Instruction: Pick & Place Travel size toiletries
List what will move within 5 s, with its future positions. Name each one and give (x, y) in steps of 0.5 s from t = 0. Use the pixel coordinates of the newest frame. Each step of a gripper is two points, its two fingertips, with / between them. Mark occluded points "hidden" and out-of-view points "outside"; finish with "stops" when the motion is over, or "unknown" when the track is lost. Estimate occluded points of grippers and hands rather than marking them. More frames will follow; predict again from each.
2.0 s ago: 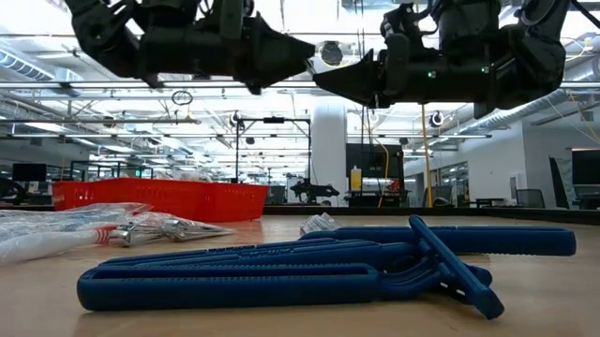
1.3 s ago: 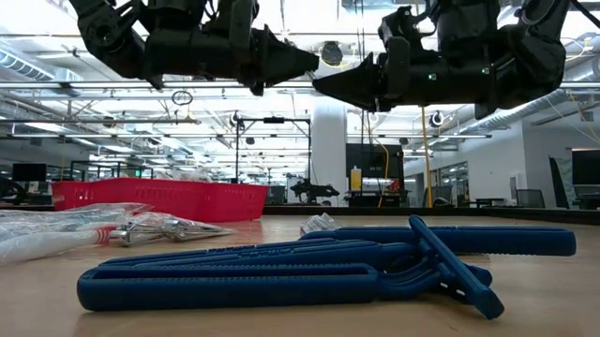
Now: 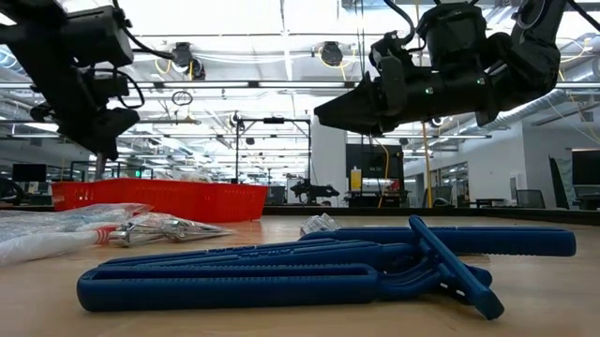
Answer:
silver nail clipper: (150, 233) (150, 233) (150, 233) (150, 233) (150, 233) (152, 232) (167, 222) (181, 187) (126, 156) (83, 136) (84, 159)
plastic-wrapped nail clipper: (197, 229) (197, 229) (197, 229) (197, 229) (197, 229) (212, 229) (218, 229) (225, 229) stops
robot's left gripper: (109, 157)/(117, 159) (118, 159)/(128, 160) (206, 99)/(208, 91) (187, 157)/(187, 156) (142, 207)/(142, 200) (134, 241)/(132, 241) (155, 238)/(158, 239) (198, 148)/(199, 147) (143, 77)/(144, 76) (90, 143)/(92, 143) (94, 168)/(96, 168)
robot's right gripper: (316, 113)/(319, 120) (316, 115)/(319, 121) (316, 117)/(320, 123) (318, 125)/(322, 130) (319, 127)/(322, 132) (319, 128)/(322, 134) (319, 129)/(323, 135) stops

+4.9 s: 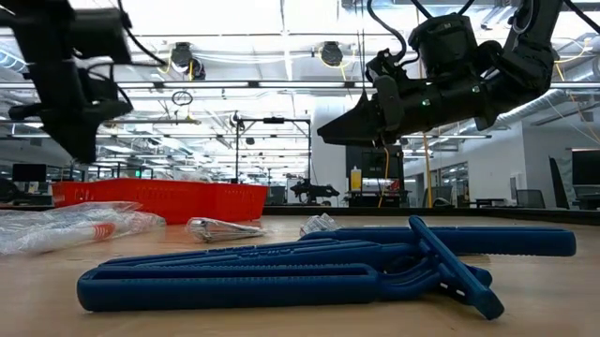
plastic-wrapped nail clipper: (225, 229) (225, 229) (225, 229) (225, 229) (225, 229) (227, 228) (229, 226) (232, 224) (224, 139) (155, 118) (115, 157)
robot's left gripper: (88, 163)/(90, 163) (94, 180)/(110, 182) (138, 158)/(157, 149) (188, 137)/(197, 113) (216, 189)/(223, 181) (203, 232)/(215, 234) (204, 230)/(206, 235) (214, 231)/(214, 232) (230, 122)/(230, 121) (134, 131)/(137, 131) (83, 166)/(93, 168)
robot's right gripper: (320, 133)/(324, 139) (321, 136)/(325, 141) (321, 136)/(325, 141) (320, 135)/(324, 140) (321, 136)/(325, 141) (321, 137)/(325, 142) (321, 138)/(325, 142) (321, 138)/(325, 143) (324, 147)/(328, 151) stops

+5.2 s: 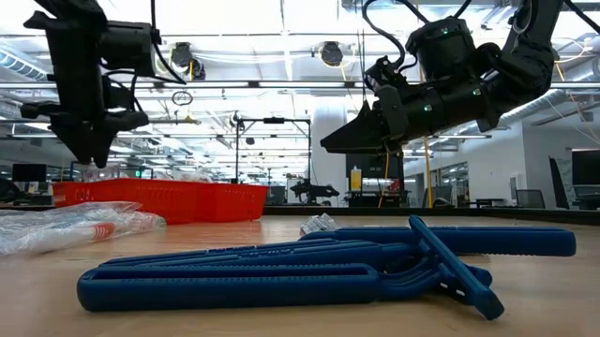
blue razor with clear cap: (386, 239) (386, 239) (386, 239) (386, 239) (386, 239) (384, 239) (361, 236) (313, 211) (283, 170) (277, 146) (286, 109)
robot's left gripper: (85, 165)/(98, 168) (85, 163)/(101, 167) (136, 157)/(149, 157) (209, 110)/(217, 107) (215, 109)/(221, 104) (218, 121)/(225, 117) (231, 107)/(237, 101) (241, 89)/(243, 80) (236, 88)/(239, 82) (240, 75)/(241, 66) (226, 80)/(229, 72)
robot's right gripper: (323, 144)/(327, 148) (323, 144)/(327, 148) (324, 141)/(325, 145) (386, 134)/(367, 141) (437, 203)/(404, 207) (467, 254)/(427, 249) (418, 257)/(412, 255) (343, 215)/(342, 214) (296, 167)/(297, 167) (289, 154)/(290, 154) (300, 123)/(301, 123)

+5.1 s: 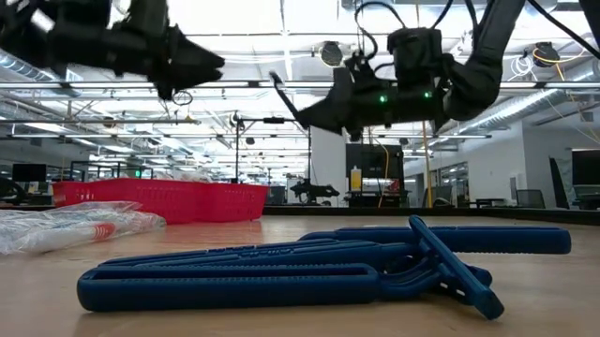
blue razor with clear cap: (289, 101) (263, 58) (262, 54) (255, 73) (228, 120) (214, 156) hidden hidden hidden hidden hidden
robot's left gripper: (224, 75)/(226, 64) (243, 83)/(245, 74) (270, 58)/(272, 48) (271, 57)/(271, 56) (229, 118)/(229, 118) (221, 160)/(224, 159) (217, 163)/(232, 157) (216, 161)/(237, 153) (216, 160)/(237, 153) (215, 161)/(236, 154) (211, 166)/(232, 159)
robot's right gripper: (298, 117)/(299, 118) (273, 80)/(274, 81) (269, 78)/(270, 78) (269, 82)/(270, 84) (273, 107)/(277, 113) (273, 106)/(278, 112) (273, 108)/(278, 114) (273, 108)/(278, 114) (286, 142)/(285, 149) (368, 119)/(344, 137) (486, 160)/(437, 181)

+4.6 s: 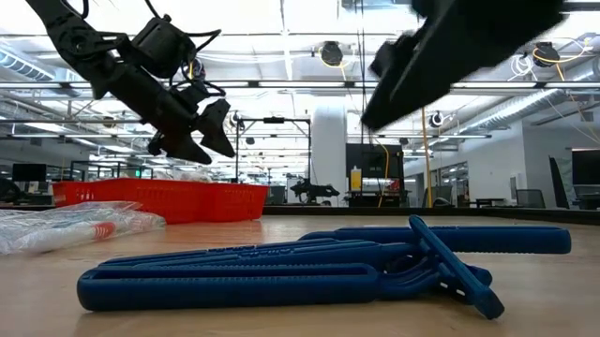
blue disposable razor: (436, 240) (436, 240) (413, 238) (385, 206) (350, 135) (326, 92) (316, 87) (306, 81) (252, 138) (214, 173) (214, 175)
robot's left gripper: (214, 163)/(235, 156) (211, 166)/(232, 159) (212, 166)/(233, 159) (219, 157)/(239, 149) (226, 152)/(243, 142) (276, 113)/(283, 93) (308, 93)/(316, 74) (312, 84)/(313, 83) (259, 137)/(260, 137) (225, 183)/(228, 181) (220, 186)/(237, 173)
robot's right gripper: (397, 100)/(367, 126) (477, 211)/(432, 216) (471, 264)/(444, 257) (415, 192)/(412, 191) (374, 152)/(375, 152) (326, 116)/(326, 116) (312, 102)/(313, 103) (312, 104)/(313, 106) (317, 129)/(319, 134) stops

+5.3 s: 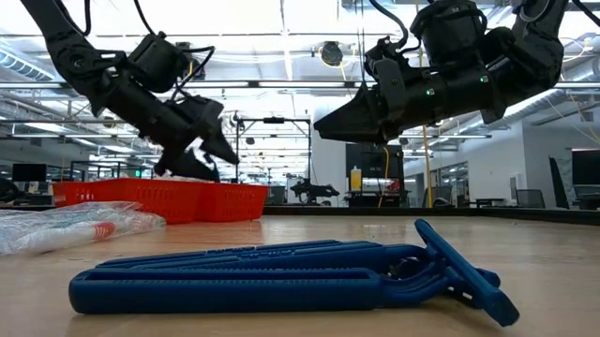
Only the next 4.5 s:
blue disposable razor: (293, 286) (293, 286) (293, 286) (293, 286) (323, 298) (353, 309) (370, 316) (404, 297) (414, 260) (313, 240)
blue disposable razor: (307, 265) (307, 265) (307, 265) (307, 265) (308, 254) (308, 244) (308, 238) stops
blue disposable razor: (274, 258) (274, 258) (274, 258) (274, 258) (282, 248) (290, 237) (296, 231) stops
robot's left gripper: (219, 178)/(239, 162) (206, 182)/(225, 173) (236, 151)/(249, 136) (235, 152)/(249, 134) (234, 155)/(248, 137) (234, 155)/(248, 137) (233, 155)/(248, 138) stops
robot's right gripper: (316, 128)/(320, 134) (316, 128)/(320, 134) (312, 107)/(308, 117) (324, 59)/(289, 107) (414, 184)/(342, 260) (325, 261)/(304, 272) outside/(428, 92) outside/(568, 285) (444, 291)/(404, 286) (331, 247)/(315, 232)

